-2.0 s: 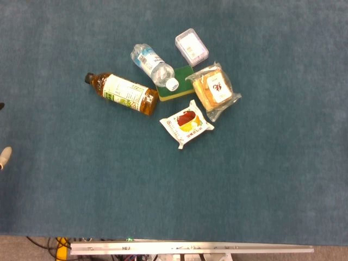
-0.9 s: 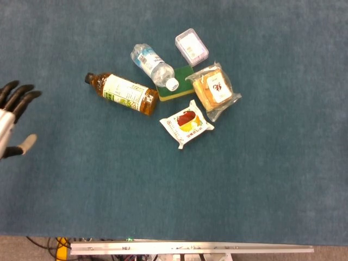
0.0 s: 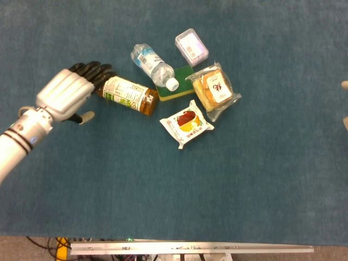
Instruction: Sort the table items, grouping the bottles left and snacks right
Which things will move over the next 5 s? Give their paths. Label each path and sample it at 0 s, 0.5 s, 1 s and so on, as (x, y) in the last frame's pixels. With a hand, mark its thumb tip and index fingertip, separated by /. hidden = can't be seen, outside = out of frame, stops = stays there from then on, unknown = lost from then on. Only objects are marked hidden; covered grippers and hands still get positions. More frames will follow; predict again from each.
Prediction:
amber tea bottle: (123, 94) (123, 94) (123, 94) (123, 94) (121, 95) (110, 95) (87, 109) (80, 130) stops
left robot hand: (92, 114)/(115, 74) (104, 107)/(127, 69) (105, 108)/(127, 71) (112, 109)/(131, 77) (115, 109)/(129, 80) (106, 108)/(117, 80) (83, 123)/(93, 94) (75, 143)/(86, 113) (71, 138)/(86, 99) (65, 130)/(79, 86) (47, 125)/(56, 76)
right robot hand: (345, 120)/(343, 84) (346, 120)/(345, 85) outside outside outside outside outside (347, 125)/(347, 86) outside (334, 125)/(329, 83) (303, 126)/(285, 76)

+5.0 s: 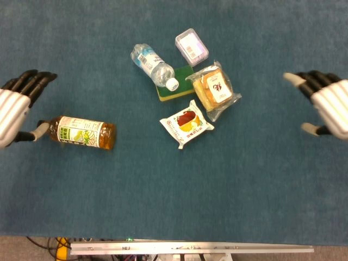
bread in clear wrapper: (214, 90) (214, 90) (214, 90) (215, 94) (217, 109) (234, 154) (247, 176) (246, 181) stops
left robot hand: (47, 125)/(56, 76) (27, 134)/(32, 83) (17, 139)/(20, 87) (18, 140)/(20, 88) (16, 141)/(18, 90) (18, 144)/(20, 92) (18, 145)/(20, 94) (18, 144)/(20, 93) (13, 148)/(15, 96) (9, 150)/(9, 98) (7, 151)/(6, 99)
right robot hand: (303, 126)/(285, 76) (258, 111)/(231, 67) (232, 108)/(202, 69) (226, 109)/(202, 78) (230, 123)/(206, 91) (251, 166)/(220, 135) (265, 184)/(231, 158) (254, 167)/(215, 137) (224, 148)/(188, 112) (205, 140)/(173, 107) (201, 139)/(174, 111)

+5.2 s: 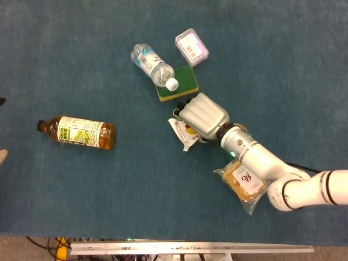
white snack packet: (192, 126) (207, 127) (230, 154) (236, 161) (229, 147) stops
left robot hand: (6, 151)/(5, 99) (4, 150)/(3, 98) (11, 149)/(11, 98) (14, 149)/(15, 98) (15, 149)/(16, 98) (14, 144)/(14, 93) (22, 139)/(24, 88) (24, 138)/(26, 86) (26, 137)/(29, 86) (19, 142)/(20, 91) (2, 151)/(0, 98)
right robot hand: (200, 139)/(175, 113) (215, 141)/(191, 111) (241, 165)/(213, 138) (251, 177)/(217, 149) (252, 165)/(213, 129) (258, 146)/(225, 102) (268, 139)/(239, 92) (271, 135)/(244, 87) (263, 129)/(237, 80) (232, 120)/(206, 72) (188, 109)/(160, 63)

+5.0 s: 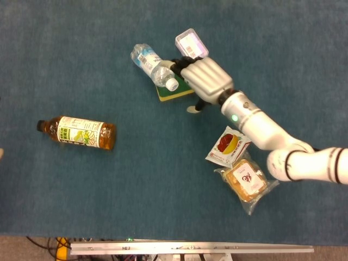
clear water bottle: (154, 66) (144, 72) (137, 76) stops
green and yellow sponge: (176, 83) (176, 83) (176, 83) (176, 83) (176, 83) (176, 83) (177, 83) (178, 84) (185, 84) (218, 76) (257, 67)
left robot hand: (2, 151)/(0, 98) outside (1, 145)/(0, 93) (17, 134)/(19, 83) (38, 123)/(45, 73) (25, 131)/(31, 81) (7, 144)/(9, 92) (0, 151)/(1, 99) (2, 152)/(2, 101) (3, 151)/(3, 100) (7, 150)/(7, 99)
right robot hand: (188, 109)/(160, 63) (175, 115)/(147, 69) (188, 115)/(158, 69) (236, 117)/(207, 68) (264, 121)/(237, 72) (234, 112)/(207, 66) (202, 103)/(177, 63) (188, 99)/(166, 64) (194, 97)/(175, 64) (227, 91)/(211, 56) (264, 84)/(252, 47)

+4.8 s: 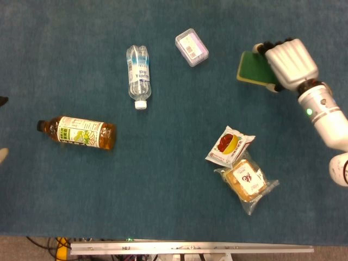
green and yellow sponge: (260, 70) (252, 63) (245, 63) stops
left robot hand: (7, 150)/(7, 99) (7, 150)/(7, 98) (2, 144)/(1, 92) (17, 139)/(26, 90) (56, 130)/(80, 90) (91, 121)/(119, 86) (108, 110)/(132, 71) (133, 100)/(142, 58) (156, 83)/(151, 49) (159, 68)/(150, 35) (162, 70)/(151, 40)
right robot hand: (268, 86)/(255, 49) (259, 79)/(247, 43) (241, 77)/(225, 31) (253, 89)/(235, 40) (293, 125)/(273, 73) (304, 145)/(287, 92) (300, 147)/(284, 95) (295, 150)/(278, 98) (291, 153)/(273, 101) (292, 154)/(275, 102) (294, 154)/(277, 102)

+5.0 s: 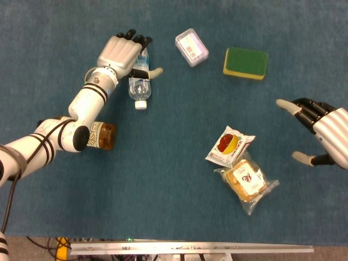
clear water bottle: (139, 76) (141, 84) (139, 97) (133, 103) (130, 105) (130, 105) (130, 105) (131, 104) (133, 102) (128, 104) (121, 106)
left robot hand: (162, 70)/(151, 40) (160, 76)/(149, 47) (149, 91)/(141, 62) (135, 100)/(130, 66) (138, 116)/(140, 78) (135, 127)/(153, 88) (126, 127)/(156, 93) (130, 127)/(159, 96) (133, 120)/(154, 94) (118, 113)/(134, 89) (109, 113)/(122, 88)
right robot hand: (294, 154)/(277, 102) (295, 155)/(280, 103) (294, 157)/(278, 104) (294, 160)/(278, 107) (294, 161)/(279, 109) (295, 162)/(280, 109) (295, 161)/(281, 107) (296, 160)/(282, 106) stops

